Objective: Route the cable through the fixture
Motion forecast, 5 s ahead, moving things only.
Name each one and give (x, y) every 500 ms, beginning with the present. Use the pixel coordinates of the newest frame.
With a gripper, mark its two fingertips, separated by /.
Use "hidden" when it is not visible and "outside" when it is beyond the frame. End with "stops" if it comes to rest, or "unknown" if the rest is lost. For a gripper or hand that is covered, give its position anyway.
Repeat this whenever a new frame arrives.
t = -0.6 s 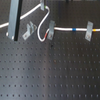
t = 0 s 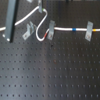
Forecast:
white cable with colored bands: (46, 26) (45, 26) (44, 26) (43, 25) (43, 25) (43, 25) (43, 25) (43, 26) (43, 27) (44, 27) (44, 28)
robot gripper: (40, 12)/(42, 11) (35, 11)/(37, 10) (29, 10)/(31, 9) (25, 9)/(27, 8) (22, 8)/(24, 7) (20, 8)/(23, 8) (20, 9)/(22, 9) (21, 11)/(23, 11) (24, 13)/(26, 14) (27, 16)/(28, 17) (28, 18)/(30, 19)

